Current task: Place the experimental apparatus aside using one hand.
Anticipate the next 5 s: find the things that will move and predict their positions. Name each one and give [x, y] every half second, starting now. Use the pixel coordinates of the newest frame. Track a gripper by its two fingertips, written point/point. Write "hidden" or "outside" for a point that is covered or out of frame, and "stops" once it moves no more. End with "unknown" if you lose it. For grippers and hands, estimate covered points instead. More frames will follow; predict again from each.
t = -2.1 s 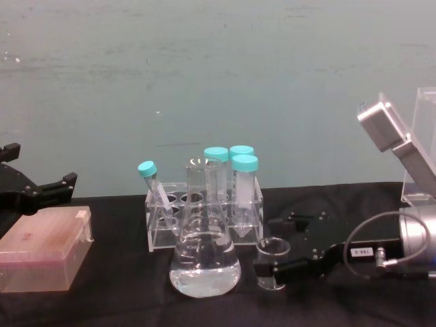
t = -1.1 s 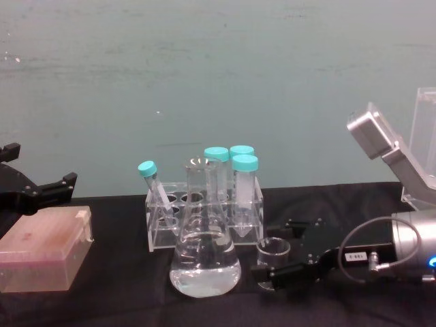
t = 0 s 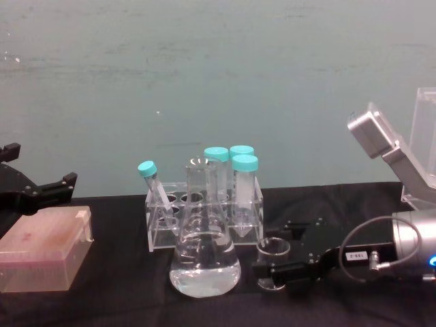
small glass beaker: [272, 264] [273, 260] [275, 257] [281, 249] [291, 233] [302, 219] [312, 209] [323, 198] [334, 192] [347, 187] [360, 185]
robot's right gripper: [255, 267]/[269, 233] [258, 259]/[265, 241] [258, 258]/[265, 241] [267, 250]/[275, 233] [276, 230]/[286, 215] [289, 214]/[302, 201] [299, 204]/[314, 194] [308, 193]/[325, 185] [319, 184]/[338, 176] [333, 180]/[353, 173] [344, 177]/[365, 172]

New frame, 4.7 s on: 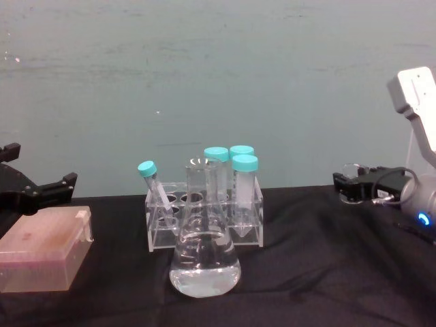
small glass beaker: [354, 184] [364, 185] [374, 181] [378, 183] [381, 184] [382, 184] [383, 187] [386, 199] stops
robot's right gripper: [339, 177]/[359, 171] [350, 178]/[371, 173] [361, 174]/[383, 170] [369, 176]/[391, 171] [368, 176]/[390, 172] [368, 176]/[390, 172] [369, 177]/[390, 172] [361, 178]/[398, 171] [356, 179]/[403, 170] [354, 177]/[400, 167] [338, 159]/[383, 143]

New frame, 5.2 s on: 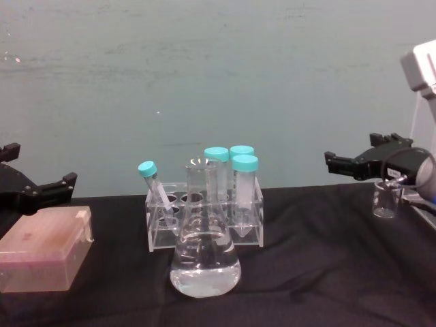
robot's right gripper: [329, 156]/[372, 137] [327, 151]/[368, 129] [307, 162]/[342, 137] [287, 175]/[315, 147] [259, 185]/[282, 155] [241, 189]/[262, 157] [222, 196]/[242, 161] [200, 193]/[221, 158] [188, 186]/[210, 154] [182, 183]/[205, 152] [178, 184]/[201, 152]

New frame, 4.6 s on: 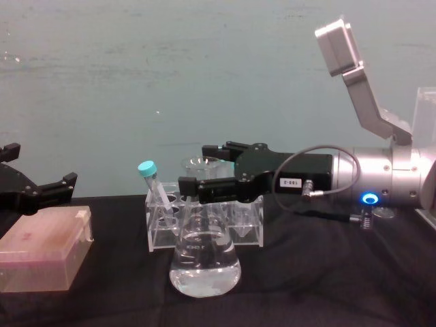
robot's right gripper: [181, 183]/[204, 152] [177, 185]/[200, 154] [175, 190]/[198, 158] [174, 196]/[198, 164] [174, 200]/[197, 168] [174, 202]/[197, 170] [173, 203]/[196, 171] [174, 201]/[195, 172] [179, 193]/[190, 178] stops

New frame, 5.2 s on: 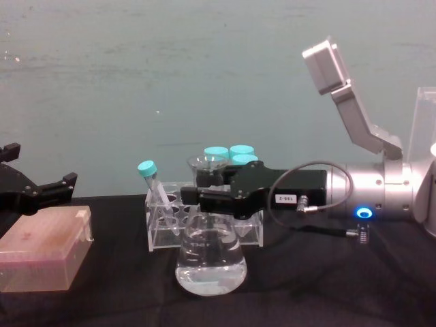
glass conical flask with liquid: [211, 231] [216, 224] [243, 212] [276, 202] [323, 198] [347, 189] [360, 187] [375, 185] [388, 185] [394, 187] [399, 191]
robot's right gripper: [184, 191]/[195, 177] [191, 183]/[202, 169] [212, 166]/[224, 153] [255, 161]/[267, 150] [306, 154]/[321, 145] [329, 148]/[346, 140] [343, 146]/[361, 138] [357, 145]/[376, 137] [370, 146]/[388, 137] [376, 147]/[395, 138] [381, 151]/[400, 143]

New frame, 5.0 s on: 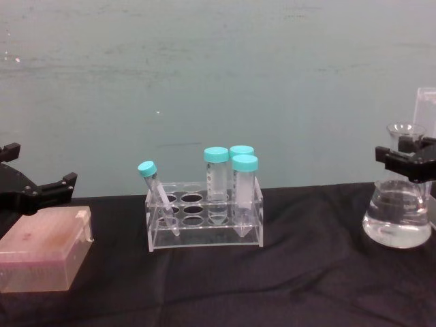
glass conical flask with liquid: [399, 191] [401, 192] [402, 195] [403, 198] [403, 200] stops
robot's right gripper: [381, 151]/[400, 143] [382, 153]/[401, 144] [382, 156]/[401, 147] [384, 158]/[402, 149] [384, 161]/[402, 152] [384, 160]/[402, 151] [380, 161]/[406, 149] [373, 165]/[413, 146] [374, 166]/[414, 146] [374, 166]/[415, 146] [378, 166]/[420, 146]

